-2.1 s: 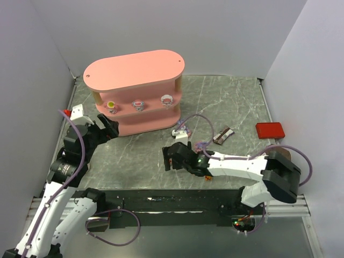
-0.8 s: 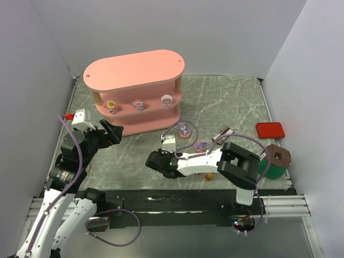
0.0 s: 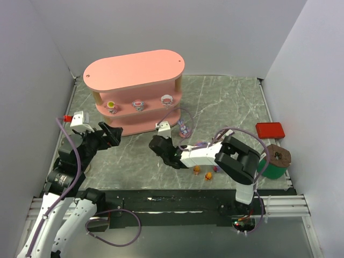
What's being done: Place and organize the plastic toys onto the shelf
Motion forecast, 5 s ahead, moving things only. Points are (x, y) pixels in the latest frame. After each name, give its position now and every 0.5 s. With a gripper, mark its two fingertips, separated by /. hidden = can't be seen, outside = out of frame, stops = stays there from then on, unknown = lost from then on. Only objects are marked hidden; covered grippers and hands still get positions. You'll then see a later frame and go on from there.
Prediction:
robot's right gripper: (159, 145)/(165, 144) (146, 133)/(151, 132) (143, 130)/(148, 128) (142, 128)/(148, 126) (143, 127)/(148, 125) (145, 126)/(150, 124) (147, 127)/(152, 125) (152, 131)/(157, 129) (156, 130)/(163, 129) (162, 102)/(170, 100) (166, 80)/(174, 79)

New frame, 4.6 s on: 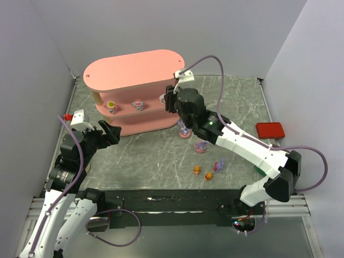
robot's left gripper: (102, 131)/(120, 127) (102, 131)/(119, 127) (102, 131)/(119, 127) (101, 131)/(119, 127) (101, 131)/(119, 127) (101, 130)/(118, 127) (101, 130)/(118, 127) (100, 131)/(118, 128) (124, 133)/(137, 135) (162, 153)/(175, 157) (187, 164)/(200, 167)
robot's right gripper: (165, 96)/(173, 94) (164, 76)/(172, 74) (158, 74)/(165, 72) (159, 73)/(166, 71) (157, 73)/(169, 70) (156, 72)/(169, 70) (155, 73)/(174, 69) (172, 77)/(192, 73) (198, 122)/(216, 121) (200, 131)/(217, 132) (216, 131)/(234, 134)

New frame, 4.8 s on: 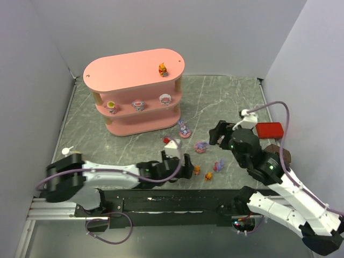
robot's left gripper: (179, 164)/(193, 167) (190, 168)/(202, 171) (195, 169)/(203, 171) (195, 169)/(200, 171) (178, 138)/(184, 139) (132, 98)/(138, 97) (119, 73)/(126, 73) (128, 79)/(134, 79) (128, 78)/(135, 79) (126, 76)/(134, 77) (122, 74)/(139, 77)
robot's right gripper: (211, 130)/(229, 133) (221, 135)/(238, 138) (220, 137)/(238, 140) (220, 136)/(238, 139) (217, 135)/(235, 138) stops

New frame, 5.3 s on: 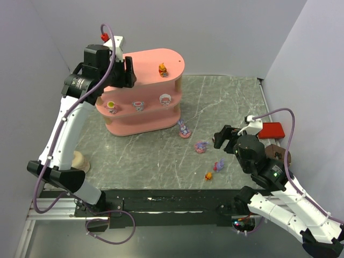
robot's left gripper: (122, 77)/(136, 78) (125, 78)/(135, 79) (127, 77)/(135, 78) (130, 76)/(136, 76) (127, 74)/(140, 75) (118, 79)/(134, 79) (159, 117)/(172, 123) (191, 158)/(208, 164) (207, 168)/(221, 172) (201, 173)/(213, 177) (203, 174)/(208, 175)
robot's right gripper: (215, 134)/(233, 136) (215, 134)/(233, 136) (215, 134)/(233, 136) (215, 134)/(233, 137) (215, 134)/(233, 137) (214, 135)/(233, 137) (215, 135)/(234, 138) (228, 139)/(247, 144) (244, 144)/(262, 150) (243, 144)/(261, 150) (237, 142)/(256, 147)

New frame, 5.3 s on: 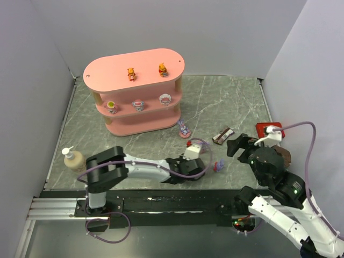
robot's left gripper: (187, 170)/(192, 171) (172, 171)/(176, 173) (170, 169)/(181, 177) (170, 172)/(181, 177) (171, 171)/(179, 174) (168, 169)/(174, 171) (148, 112)/(155, 111) (93, 81)/(100, 78) (92, 76)/(99, 74) (101, 79)/(108, 78) (101, 80)/(108, 79)
robot's right gripper: (228, 140)/(246, 144) (200, 138)/(218, 138) (197, 136)/(215, 136) (199, 137)/(216, 137) stops

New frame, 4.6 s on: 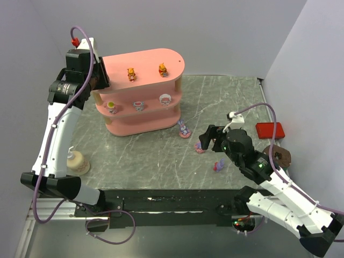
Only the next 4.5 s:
purple bunny toy on pink donut: (201, 147) (201, 147) (201, 147) (201, 147) (201, 147) (201, 147) (200, 147) (198, 145) (183, 137) (170, 130)
robot's left gripper: (101, 80)/(108, 79) (101, 80)/(108, 79) (96, 80)/(112, 78) (82, 95)/(99, 91) (86, 120)/(99, 116) (99, 134)/(111, 131) (102, 132)/(113, 130) stops
robot's right gripper: (200, 136)/(218, 136) (200, 136)/(217, 136) (200, 136)/(217, 136) (200, 136)/(218, 137) (197, 145)/(214, 148) (195, 143)/(210, 146) (201, 142)/(206, 143) (199, 140)/(204, 141) (183, 128)/(188, 129) (172, 125)/(177, 126)

